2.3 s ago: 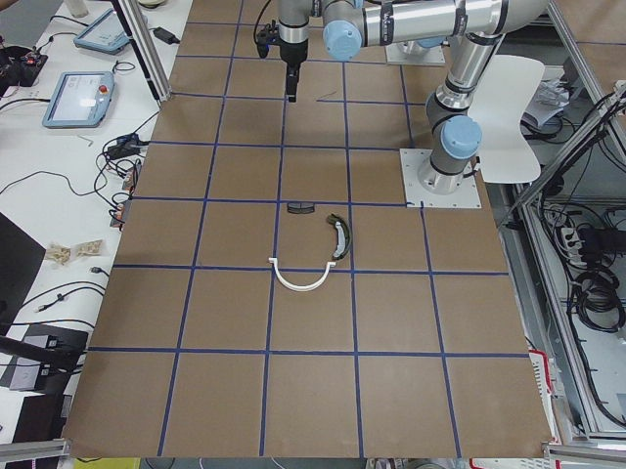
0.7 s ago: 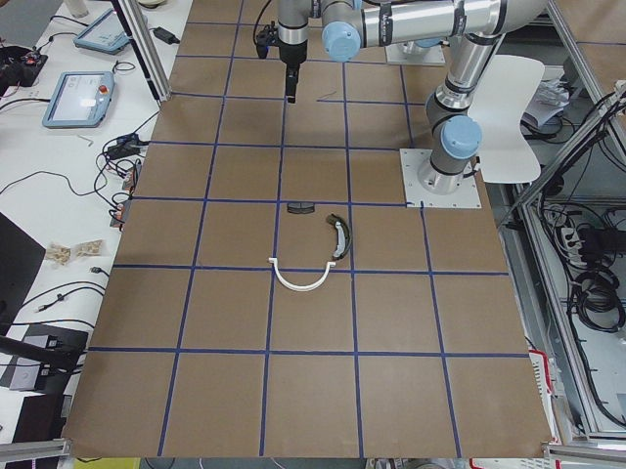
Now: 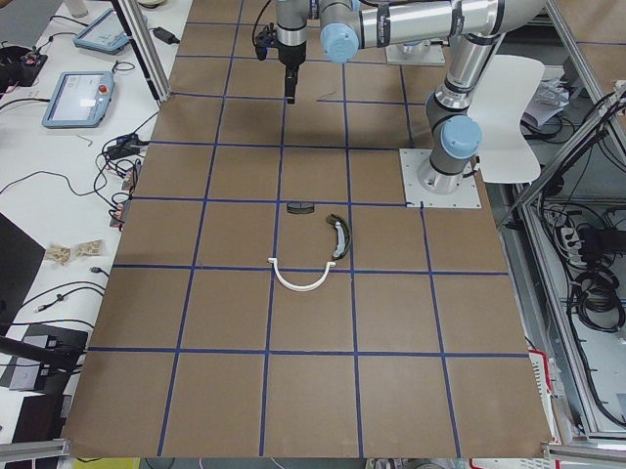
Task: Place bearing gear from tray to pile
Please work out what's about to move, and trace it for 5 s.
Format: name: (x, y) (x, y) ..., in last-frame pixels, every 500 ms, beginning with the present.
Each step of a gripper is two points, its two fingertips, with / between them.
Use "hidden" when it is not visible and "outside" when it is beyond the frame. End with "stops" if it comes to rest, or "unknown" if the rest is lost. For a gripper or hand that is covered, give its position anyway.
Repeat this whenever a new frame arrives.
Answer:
robot's left gripper: (292, 104)/(294, 85) (292, 104)/(295, 85) (292, 101)/(295, 81) (292, 101)/(295, 81) (295, 99)/(298, 80) (298, 98)/(300, 79) (300, 101)/(303, 82) (301, 104)/(304, 85) (303, 105)/(306, 86) (304, 111)/(306, 94) (303, 113)/(306, 95)
robot's right gripper: outside outside outside outside outside outside outside outside outside outside (290, 34)/(290, 30)

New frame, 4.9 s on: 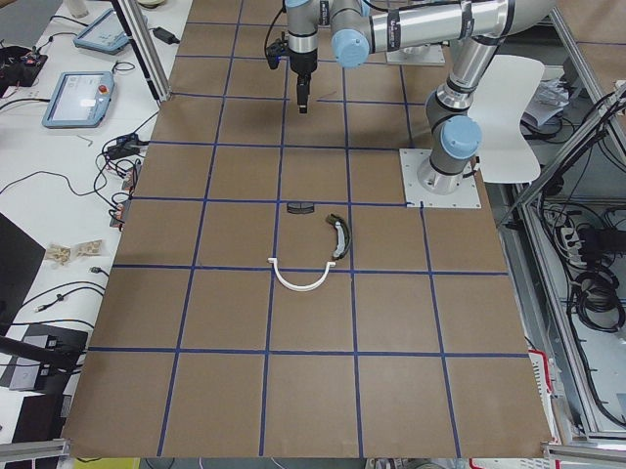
robot's right gripper: (288, 28)/(289, 25) (299, 76)/(300, 73) (307, 101)/(308, 97) (301, 98)/(303, 90) (287, 61)/(286, 49) (293, 15)/(286, 4) outside outside outside outside outside

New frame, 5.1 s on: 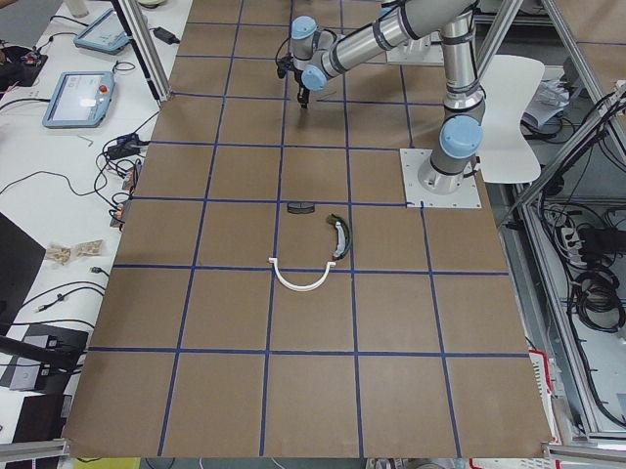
small black bearing gear: (304, 106) (296, 138) (288, 171) (291, 204) (299, 224) (300, 228) stops
robot's left gripper: (303, 109)/(304, 105) (281, 129)/(282, 125) (278, 166)/(278, 160) (296, 208)/(295, 202) (302, 227)/(302, 221) (303, 234)/(302, 224) (299, 232)/(299, 209) (288, 203)/(289, 180) (283, 179)/(285, 158) (285, 138)/(287, 119) (295, 115)/(297, 98)
robot's right gripper: outside outside outside outside (284, 9)/(280, 7) (283, 40)/(280, 38) (295, 81)/(293, 78) (305, 104)/(303, 99) (287, 82)/(284, 68) (281, 28)/(280, 15) outside

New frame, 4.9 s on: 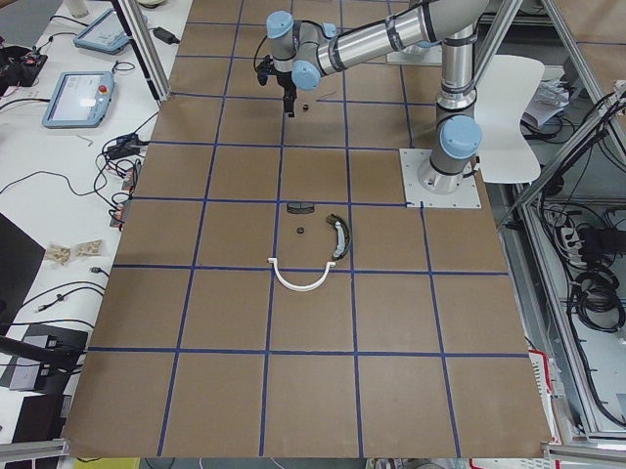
small black bearing gear: (305, 107) (305, 107) (305, 107) (305, 107) (300, 110) (286, 143) (282, 192) (291, 233) (295, 236) (298, 238) (299, 239)
robot's left gripper: (294, 116)/(296, 99) (299, 112)/(302, 96) (304, 114)/(306, 99) (307, 113)/(308, 107) (302, 113)/(303, 109) (279, 140)/(280, 136) (288, 207)/(288, 201) (299, 239)/(298, 232) stops

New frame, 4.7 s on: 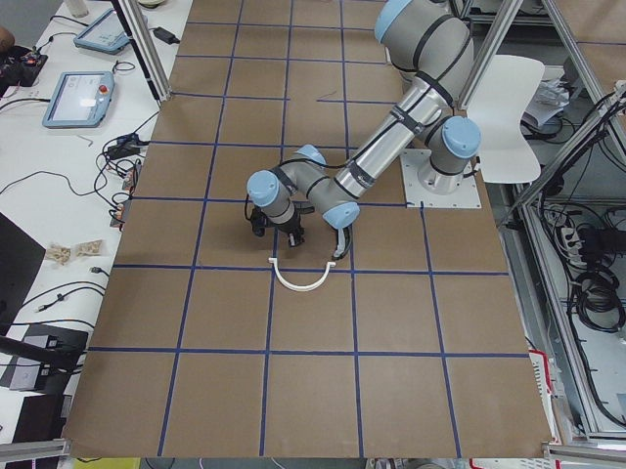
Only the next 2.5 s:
robot's left gripper: (302, 242)/(301, 235) (301, 244)/(300, 229) (286, 222)/(286, 198) (277, 165)/(278, 143) (288, 107)/(294, 88) (310, 87)/(316, 69)

